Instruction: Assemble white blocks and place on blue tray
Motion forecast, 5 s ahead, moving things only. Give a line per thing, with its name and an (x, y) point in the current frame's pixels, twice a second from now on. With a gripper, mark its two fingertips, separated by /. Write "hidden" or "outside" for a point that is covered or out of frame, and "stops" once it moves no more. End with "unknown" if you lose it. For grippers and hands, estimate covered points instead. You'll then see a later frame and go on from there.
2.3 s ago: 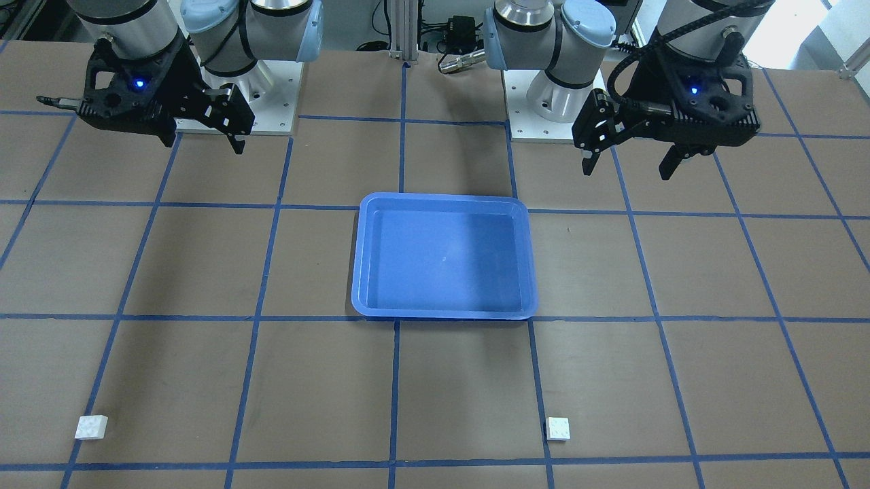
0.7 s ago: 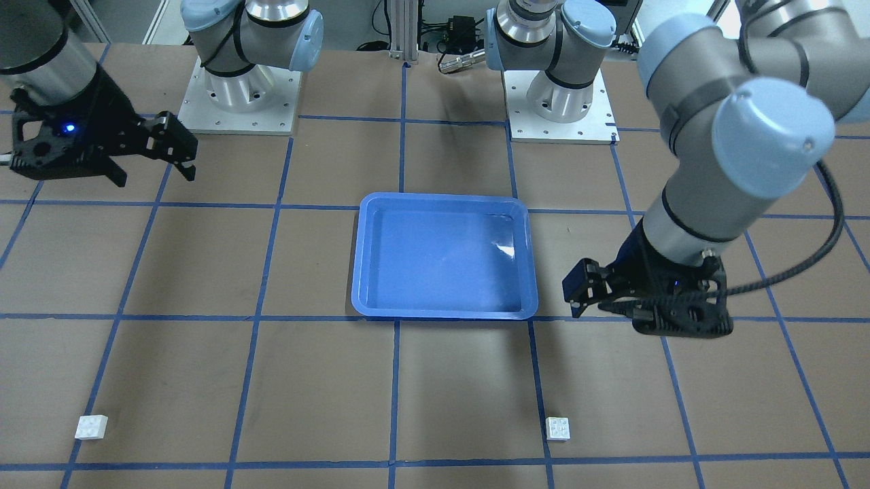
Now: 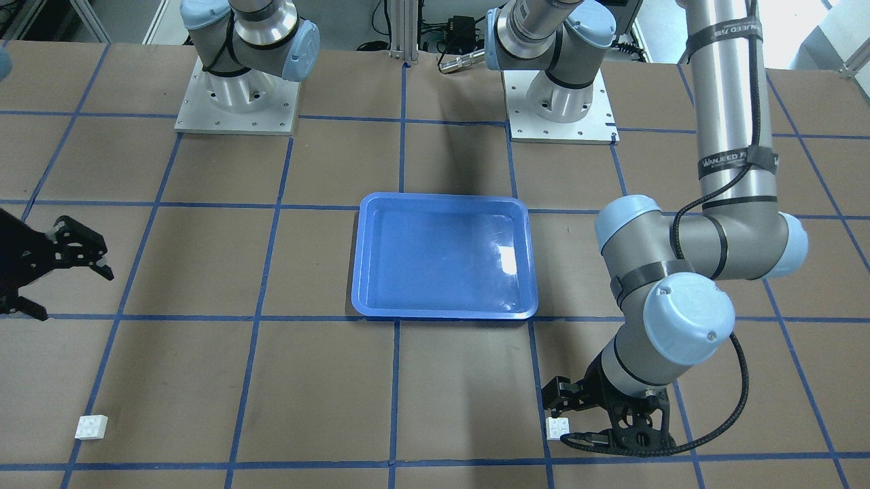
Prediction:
white block: (91, 427) (91, 427) (91, 427) (91, 427) (91, 427) (91, 427) (91, 427) (91, 427) (91, 427) (97, 423) (111, 415)
robot's left gripper: (613, 413)/(556, 411) (597, 436)/(543, 431) (583, 435)/(533, 430) (568, 436)/(548, 435) (564, 418)/(543, 417) (525, 340)/(504, 339) (500, 291)/(481, 292) (472, 272)/(454, 273) (463, 263)/(445, 263) (455, 259)/(438, 260) (457, 257)/(428, 257)
robot's right gripper: (110, 276)/(48, 312) (68, 319)/(14, 371) (59, 337)/(21, 396) (62, 356)/(27, 415) (60, 378)/(32, 440) (64, 392)/(45, 453) (75, 393)/(60, 452) (84, 395)/(73, 450) (92, 397)/(83, 449) (97, 407)/(91, 439) (99, 411)/(95, 435)

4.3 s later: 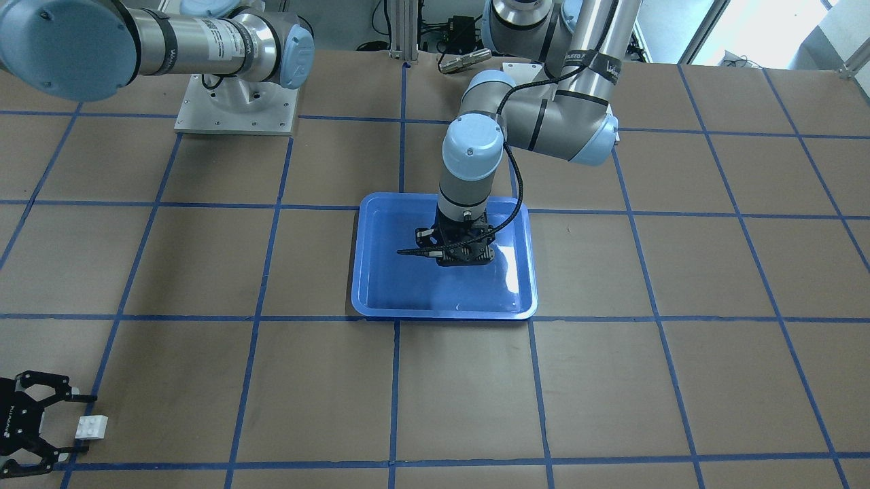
white block: (91, 427) (104, 419) (118, 411) (154, 394) (218, 368) (278, 313) (329, 263) (364, 250) (397, 238) (403, 243) (408, 247)
robot's left gripper: (458, 261)/(441, 262) (452, 257)/(433, 258) (465, 257)/(423, 257) (487, 258)/(441, 257) (515, 231)/(465, 232) (519, 216)/(468, 217) (541, 233)/(488, 231) (540, 246)/(492, 245) (512, 248)/(489, 248) (473, 254)/(472, 254) (465, 261)/(464, 261)
robot's right gripper: (95, 399)/(86, 447) (96, 411)/(92, 435) (107, 405)/(104, 430) (154, 386)/(150, 412) (221, 361)/(217, 386) (285, 300)/(281, 323) (339, 247)/(336, 266) (377, 231)/(374, 249) (398, 231)/(397, 248) (404, 234)/(403, 251) (409, 240)/(408, 257)

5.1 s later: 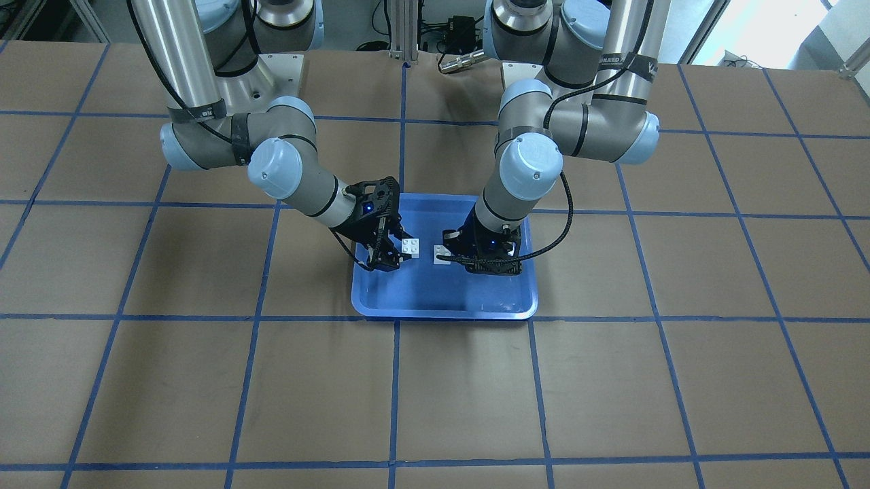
robot's right gripper: (410, 241)/(409, 258) (412, 248)/(411, 264) (419, 248)/(417, 264) (422, 246)/(421, 263) (423, 248)/(421, 264) (423, 248)/(421, 264) (422, 243)/(419, 268) (414, 239)/(408, 278) (415, 247)/(399, 287) (406, 242)/(374, 281) (370, 234)/(325, 271)

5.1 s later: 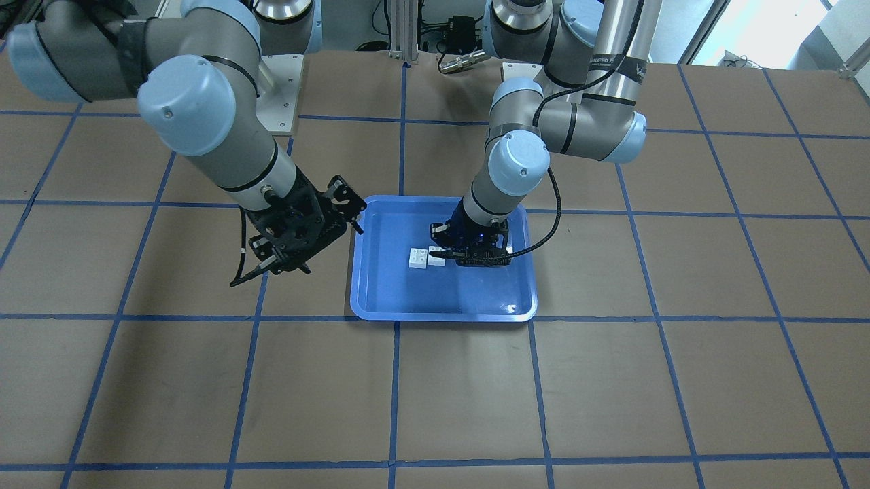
robot's left gripper: (450, 252)/(449, 252) (449, 255)/(448, 255) (448, 255)/(447, 255) (446, 255)/(446, 255) (444, 256)/(444, 256) (444, 256)/(443, 256) (443, 256)/(443, 256) (443, 256)/(443, 256) (443, 257)/(442, 257) (444, 260)/(442, 260) (462, 265)/(453, 264)
robot's right gripper: (357, 230)/(309, 265) (304, 196)/(246, 223) (242, 186)/(176, 202) (238, 180)/(170, 188) (237, 176)/(170, 178) (232, 173)/(163, 173) (231, 177)/(162, 177) (228, 178)/(159, 176) stops

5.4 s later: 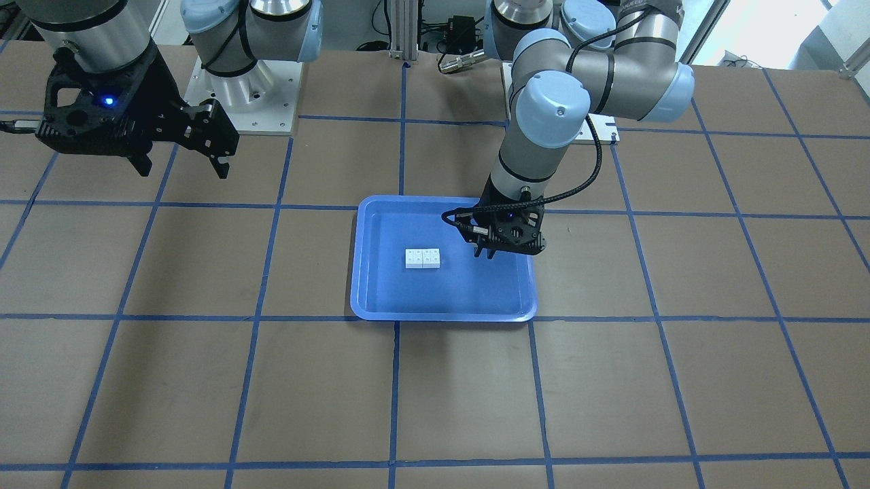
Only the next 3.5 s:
robot's left gripper: (487, 255)/(476, 253) (529, 216)/(513, 214) (583, 164)/(553, 161) (652, 151)/(585, 148) (658, 140)/(587, 136) (643, 161)/(574, 153) stops

